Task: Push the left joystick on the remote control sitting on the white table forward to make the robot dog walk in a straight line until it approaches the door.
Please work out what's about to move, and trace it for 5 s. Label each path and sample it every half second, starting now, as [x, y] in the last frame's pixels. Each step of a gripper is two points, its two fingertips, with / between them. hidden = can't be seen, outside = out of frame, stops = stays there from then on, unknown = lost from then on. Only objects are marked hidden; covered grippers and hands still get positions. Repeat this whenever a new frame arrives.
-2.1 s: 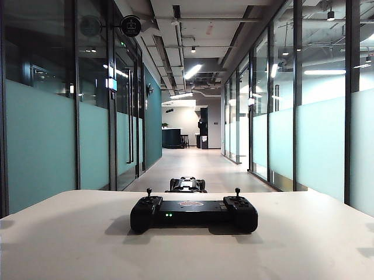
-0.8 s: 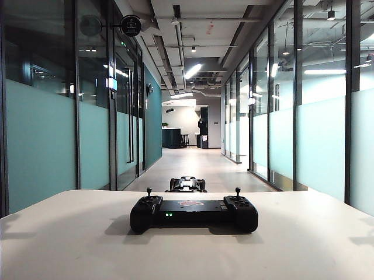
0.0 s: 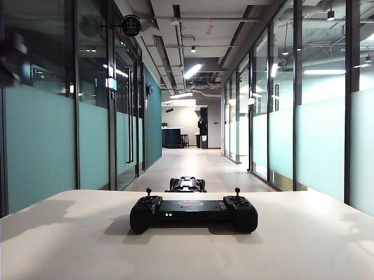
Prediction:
robot's left gripper: [16, 81]/[16, 81] [58, 105]/[58, 105] [83, 122]/[83, 122] [112, 135]/[112, 135] [120, 144]/[120, 144] [123, 151]/[123, 151] [126, 149]/[126, 149] stops
robot's right gripper: outside outside [339, 117]/[341, 117] [305, 147]/[306, 146] [266, 169]/[268, 169] [244, 192]/[259, 191] [231, 191]/[264, 192] [225, 207]/[257, 209] [221, 213]/[253, 215] [220, 219]/[250, 220] [224, 219]/[246, 220]

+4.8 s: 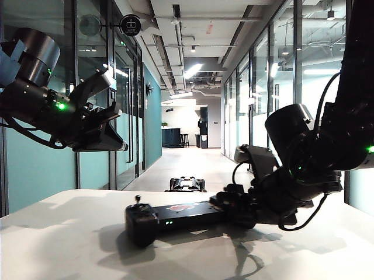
black remote control: [189, 218] [188, 218] [188, 218] [188, 218] [188, 218] [187, 218] [187, 219] [195, 215] [199, 213] [207, 211] [212, 211]
robot's left gripper: [126, 149]/[126, 149] [127, 149]/[127, 149] [127, 149]/[127, 149] [127, 149]/[127, 149] [127, 149]/[127, 149] [128, 149]/[128, 149] [128, 149]/[128, 149] [128, 148]/[128, 148] [129, 146]/[129, 146] [131, 158]/[131, 158] [149, 161]/[149, 161]
robot's right gripper: [225, 218]/[248, 219] [222, 218]/[248, 219] [219, 219]/[250, 218] [222, 219]/[255, 217] [214, 209]/[244, 207] [217, 216]/[243, 214] [224, 215]/[241, 213] [230, 213]/[249, 212] [232, 212]/[253, 210] [244, 209]/[265, 208] [245, 209]/[267, 208]

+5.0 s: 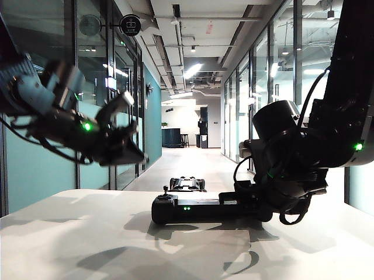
black robot dog: [187, 186] [187, 186] [187, 186] [187, 186] [187, 186] [187, 184] [188, 180] [189, 176] [192, 172] [194, 169] [196, 165]
robot's left gripper: [149, 161]/[149, 161] [160, 179]/[160, 179] [168, 184]/[168, 184] [173, 193]/[173, 193] [173, 192]/[173, 192] stops

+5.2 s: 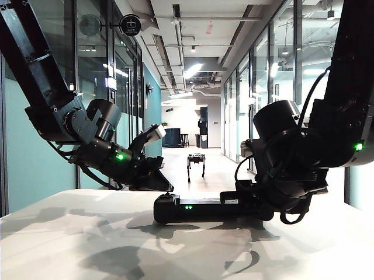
robot's left gripper: [174, 190]/[174, 190] [174, 190]/[174, 190] [173, 190]/[173, 190] [172, 170]/[172, 170] [161, 157]/[161, 157] [159, 136]/[159, 136] [156, 120]/[156, 120] [137, 86]/[137, 86] [107, 88]/[107, 88] [56, 80]/[56, 80] outside
robot's right gripper: [246, 208]/[268, 207] [246, 208]/[268, 207] [246, 208]/[268, 207] [246, 209]/[268, 207] [241, 210]/[268, 209] [239, 209]/[273, 207] [242, 188]/[274, 186] [270, 154]/[272, 154] [291, 133]/[293, 133] [300, 112]/[302, 112] [306, 94]/[308, 94]

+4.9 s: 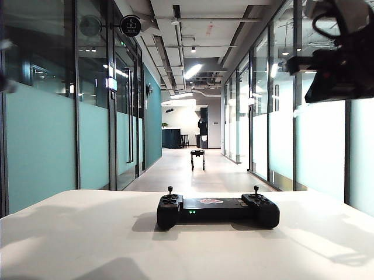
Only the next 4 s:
robot's left gripper: [4, 88]/[4, 88] outside outside outside outside outside outside outside outside
robot's right gripper: [304, 95]/[306, 95] [319, 94]/[321, 94] [332, 91]/[334, 91] outside outside outside outside stops

